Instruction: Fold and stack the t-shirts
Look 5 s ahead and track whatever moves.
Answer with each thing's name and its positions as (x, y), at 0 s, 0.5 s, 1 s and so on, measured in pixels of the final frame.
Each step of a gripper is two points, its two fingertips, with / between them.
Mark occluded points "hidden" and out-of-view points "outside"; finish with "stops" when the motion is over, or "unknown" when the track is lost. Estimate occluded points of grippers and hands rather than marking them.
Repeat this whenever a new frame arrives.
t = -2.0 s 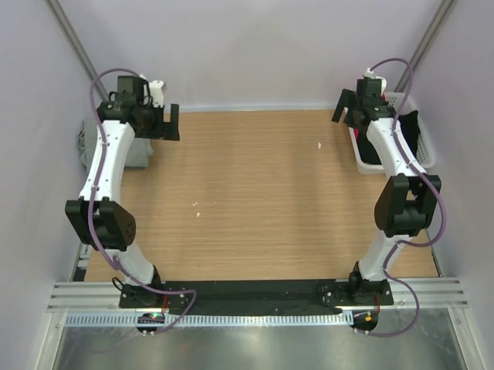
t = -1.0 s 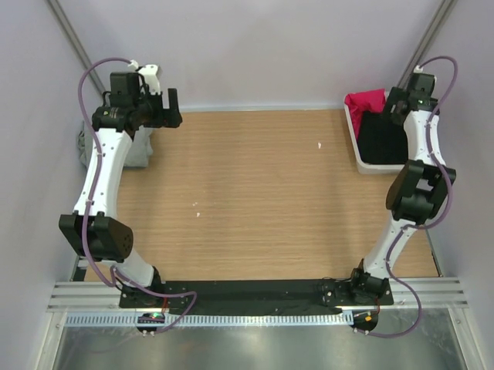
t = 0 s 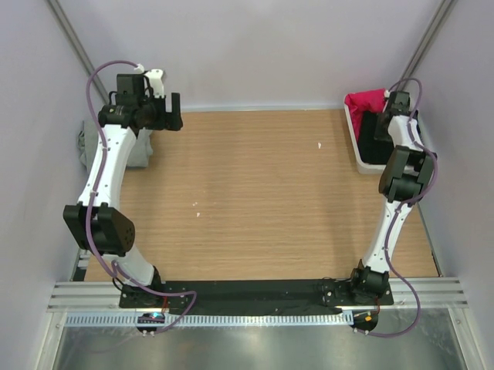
black t-shirt: (387, 138) (387, 138) (387, 138) (387, 138) (387, 138) (385, 130) (377, 109) (295, 86) (279, 160) stops
robot's left gripper: (157, 122)/(182, 123) (157, 122)/(182, 123) (162, 122)/(188, 125) (165, 130)/(190, 133) (165, 130)/(190, 133) (167, 130)/(193, 133) (169, 129)/(195, 132) (170, 127)/(196, 130) (171, 127)/(197, 131) (174, 127)/(200, 133) (175, 127)/(201, 134)
robot's right gripper: (381, 141)/(381, 141) (394, 63)/(394, 63) (347, 89)/(372, 85) (388, 124)/(411, 129) (371, 142)/(389, 145) (383, 139)/(383, 139) (360, 70)/(360, 70) (333, 61)/(355, 53) (288, 157)/(301, 148) (271, 157)/(282, 149) (274, 153)/(281, 149)

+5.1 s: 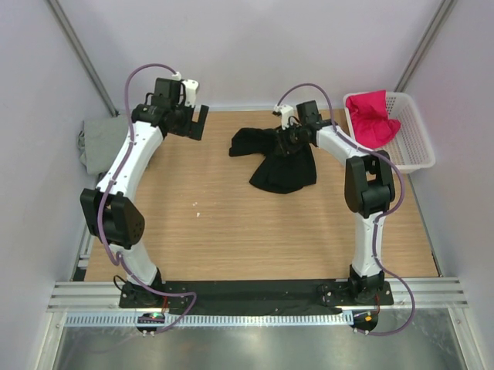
black t-shirt: (279, 160) (279, 156) (277, 144) (278, 172) (275, 182) (275, 182) (275, 182) (274, 177) (265, 157) (235, 138) (243, 167)
robot's left gripper: (175, 127)/(201, 134) (174, 126)/(200, 134) (175, 126)/(201, 134) (174, 121)/(201, 128) (174, 121)/(200, 128) (170, 125)/(197, 133) (170, 125)/(197, 133) (169, 125)/(196, 133) (152, 117)/(180, 123) (145, 115)/(174, 120) (143, 114)/(173, 119)
robot's right gripper: (275, 154)/(281, 150) (276, 149)/(276, 149) (280, 112)/(280, 112) (283, 32)/(283, 32) (266, 136)/(283, 123) (275, 156)/(291, 151) (272, 158)/(287, 154) (278, 160)/(278, 160) (255, 101)/(255, 101) (241, 102)/(241, 102) (294, 33)/(294, 33)

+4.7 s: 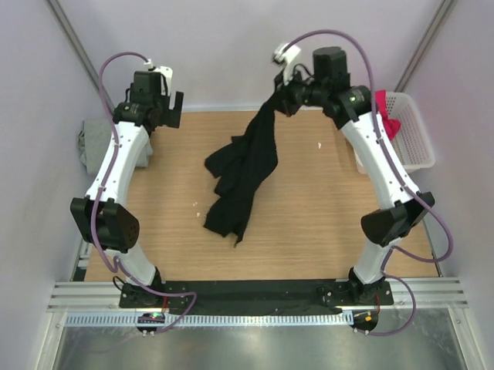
black t-shirt: (242, 171) (243, 163) (244, 154) (224, 186) (224, 187) (224, 187) (224, 187) (224, 187) (225, 186) (229, 183) (232, 178)
robot's left gripper: (143, 114)/(173, 119) (143, 114)/(173, 119) (143, 114)/(173, 119) (145, 116)/(175, 121) (156, 149)/(183, 153) (155, 145)/(182, 149) (158, 142)/(184, 147) (157, 142)/(184, 147) (155, 153)/(182, 158) (158, 167)/(181, 173) (160, 187)/(176, 190)
robot's right gripper: (267, 102)/(267, 102) (274, 48)/(274, 48) (254, 103)/(254, 103) (252, 144)/(260, 139) (275, 154)/(284, 154) (276, 151)/(283, 151) (277, 154)/(283, 154) (280, 155)/(280, 155) (280, 144)/(280, 144) (283, 120)/(283, 120) (284, 111)/(284, 111)

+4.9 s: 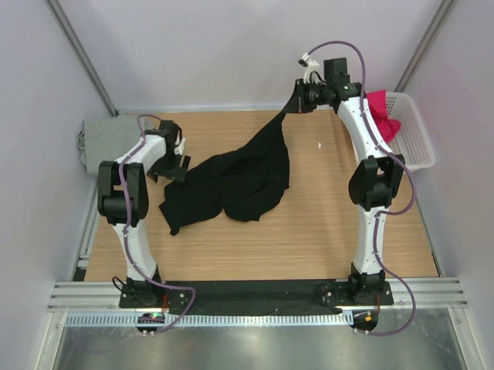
black t-shirt: (232, 181) (233, 168) (231, 155) (227, 142) (240, 155) (247, 162) stops
robot's left gripper: (158, 182)/(179, 187) (172, 191)/(173, 191) (161, 118)/(161, 118) (172, 129)/(172, 129) (181, 135)/(182, 136) (175, 139)/(192, 144) (167, 168)/(180, 166) (170, 175)/(180, 172) (172, 176)/(181, 173) stops
robot's right gripper: (283, 111)/(283, 111) (285, 111)/(285, 111) (305, 83)/(305, 83) (307, 81)/(307, 81) (314, 80)/(314, 80) (324, 112)/(324, 112) stops

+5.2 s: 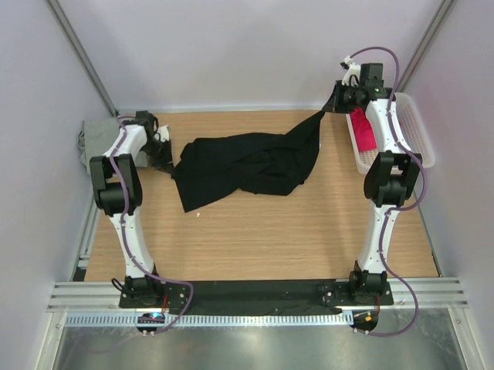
black t-shirt: (247, 163) (245, 160) (246, 139) (251, 131) (284, 175) (267, 209) (260, 216) (264, 191) (266, 181) (266, 180) (266, 185)
robot's left gripper: (176, 174)/(176, 174) (165, 139)/(165, 139) (144, 103)/(144, 103) (112, 93)/(112, 93) (76, 111)/(77, 111) (129, 121)/(129, 121) (182, 161)/(182, 161) (184, 140)/(184, 140) (179, 133)/(179, 133) (176, 129)/(177, 129) (175, 136)/(175, 136)
robot's right gripper: (322, 110)/(322, 110) (331, 99)/(331, 99) (365, 61)/(365, 61) (401, 53)/(401, 53) (483, 74)/(483, 74) (400, 65)/(400, 65) (334, 127)/(334, 127) (329, 102)/(329, 102) (316, 101)/(316, 101) (330, 90)/(330, 90) (330, 107)/(330, 107)

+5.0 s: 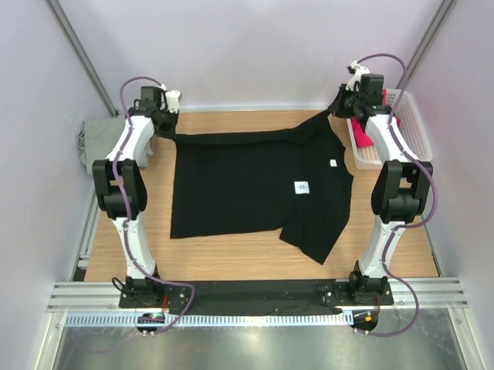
black t-shirt: (266, 185) (264, 189) (264, 192) stops
robot's left gripper: (175, 137)/(175, 137) (167, 140)/(167, 140) (170, 163)/(171, 163) (174, 177)/(174, 177) (175, 178)/(175, 178) (175, 178)/(175, 178) (175, 178)/(175, 178) (175, 178)/(175, 178) (175, 178)/(176, 178) (175, 177)/(175, 177) (170, 175)/(176, 176)
robot's right gripper: (330, 109)/(330, 109) (334, 116)/(334, 116) (332, 140)/(332, 140) (329, 149)/(338, 149) (301, 162)/(307, 159) (296, 180)/(302, 177) (298, 175)/(304, 172) (301, 170)/(301, 169) (300, 170)/(300, 169) (296, 171)/(302, 168) (317, 152)/(324, 151)

